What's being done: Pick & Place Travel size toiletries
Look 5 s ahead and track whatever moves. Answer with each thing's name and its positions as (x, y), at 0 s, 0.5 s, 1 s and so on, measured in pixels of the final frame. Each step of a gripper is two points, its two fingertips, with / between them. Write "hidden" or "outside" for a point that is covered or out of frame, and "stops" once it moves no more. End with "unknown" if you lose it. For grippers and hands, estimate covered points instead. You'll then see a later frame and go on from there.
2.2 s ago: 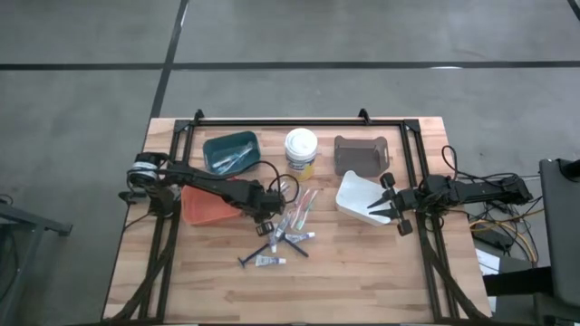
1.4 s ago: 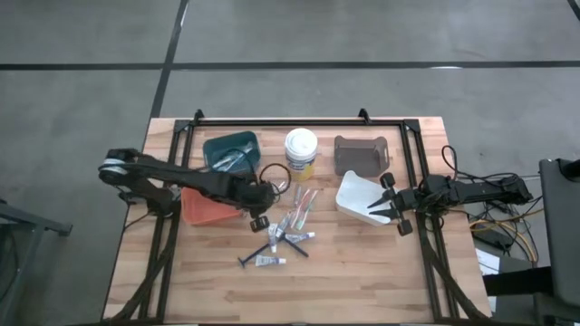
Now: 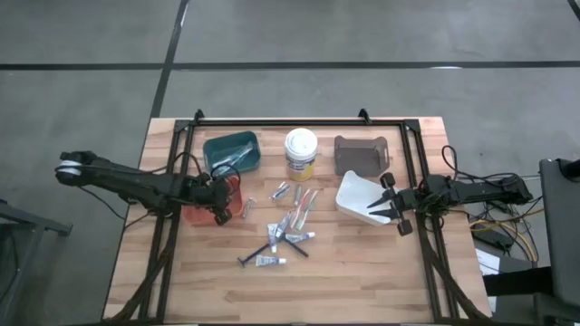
silver nail clipper: (247, 207) (247, 207) hidden hidden hidden (223, 205) stops
robot's left gripper: (227, 198)/(230, 203) (231, 190)/(237, 199) (251, 188)/(255, 198) (245, 193)/(250, 203) (239, 182)/(244, 190) (254, 196)/(257, 203) (254, 206)/(256, 214) (249, 201)/(248, 207) (246, 205)/(245, 207) (259, 209)/(259, 210) (270, 207)/(270, 209)

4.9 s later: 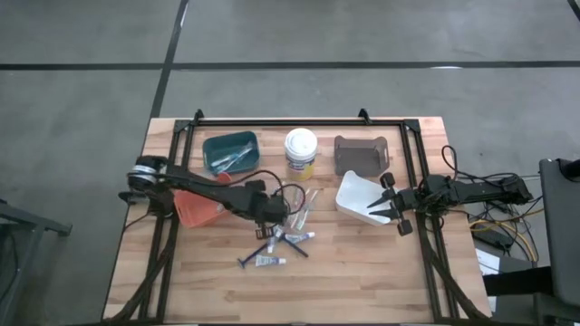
silver nail clipper: hidden hidden (281, 216) (278, 214) (276, 213) (274, 209) (267, 200) (240, 188) (224, 190) hidden hidden
robot's left gripper: (268, 209)/(268, 210) (275, 215)/(275, 216) (278, 213)/(280, 220) (276, 209)/(279, 218) (272, 211)/(275, 219) (272, 213)/(274, 216) (264, 200)/(265, 203) (237, 187)/(239, 190) (216, 192)/(219, 194) (210, 201)/(214, 204) (211, 200)/(217, 205)

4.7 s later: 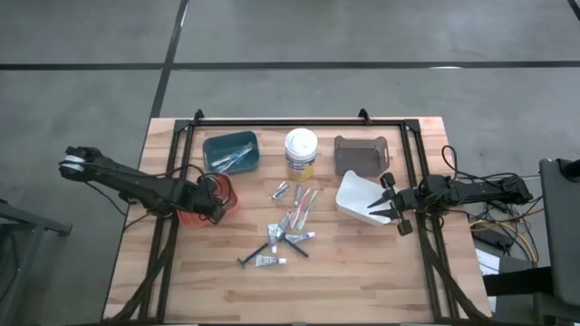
robot's left gripper: (209, 201)/(214, 205) (215, 197)/(220, 202) (233, 188)/(238, 193) (257, 190)/(261, 197) (271, 186)/(275, 193) (280, 185)/(284, 192) (279, 178)/(286, 188) (279, 180)/(285, 190) (277, 183)/(284, 194) (280, 192)/(282, 195) (276, 190)/(278, 192)

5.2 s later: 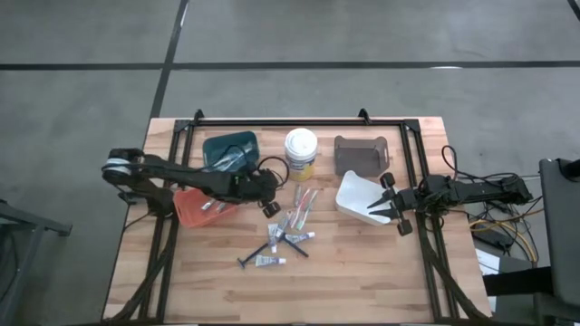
robot's left gripper: (274, 185)/(275, 187) (260, 178)/(261, 180) (241, 183)/(242, 185) (225, 194)/(227, 195) (216, 200)/(218, 202) (219, 197)/(222, 200) (220, 192)/(227, 199) (240, 199)/(245, 208) (255, 205)/(258, 215) (268, 220)/(270, 230) (252, 244)/(251, 255)

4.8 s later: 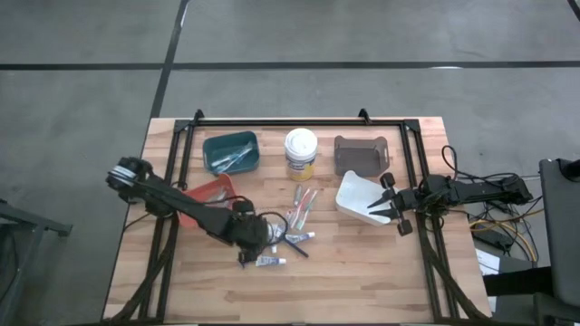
small toothpaste tube: (270, 261) (270, 261) (279, 265) (287, 268) (291, 270) (291, 270) (291, 270) (291, 270) (291, 270) (298, 254) (307, 235)
small toothpaste tube: (273, 236) (273, 236) hidden hidden (295, 221) (295, 221) (295, 221) (295, 221) (295, 221) hidden hidden
small toothpaste tube: (300, 237) (300, 237) (305, 235) (310, 233) (312, 232) (312, 232) (312, 232) (312, 232) (312, 232) (316, 230) (322, 227)
small toothpaste tube: (283, 226) (283, 226) (288, 217) (293, 208) (294, 204) (295, 204) (299, 203) (304, 201) stops
dark blue razor: (254, 254) hidden hidden (288, 254) (288, 254) (288, 254) (288, 254) (288, 254) (288, 254) (289, 249) (290, 243)
dark blue razor: (294, 245) (294, 245) (299, 239) (304, 232) (306, 229) (306, 229) (305, 227) (304, 225) (304, 224) (307, 221) (312, 218)
wrapped red toothbrush: (300, 208) (300, 208) (303, 202) (307, 196) (308, 194) (309, 194) (312, 193) (316, 192) stops
wrapped green toothbrush: (307, 210) (307, 210) (312, 204) (316, 197) (318, 195) (318, 195) (320, 194) (324, 192) stops
robot's left gripper: (257, 227)/(258, 238) (242, 255)/(242, 262) (277, 254)/(276, 258) (304, 222)/(305, 225) (289, 213)/(290, 216) (282, 206)/(283, 209) (305, 203)/(307, 205) (299, 222)/(299, 226) (275, 269)/(274, 271) (290, 276)/(290, 276) (310, 219)/(310, 219)

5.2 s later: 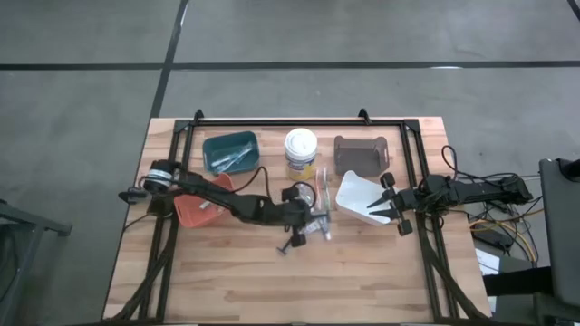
robot's left gripper: (315, 216)/(315, 217) (299, 213)/(299, 213) (257, 207)/(257, 207) (236, 203)/(236, 203) (226, 201)/(226, 201) stops
robot's right gripper: (369, 213)/(368, 209) (369, 213)/(367, 210) (368, 214)/(367, 210) (368, 213)/(367, 210) (369, 213)/(367, 209) (372, 210)/(370, 206) (370, 205)/(368, 201) (326, 212)/(324, 207) (298, 220)/(297, 215) (294, 225)/(291, 215) (297, 218)/(295, 209)

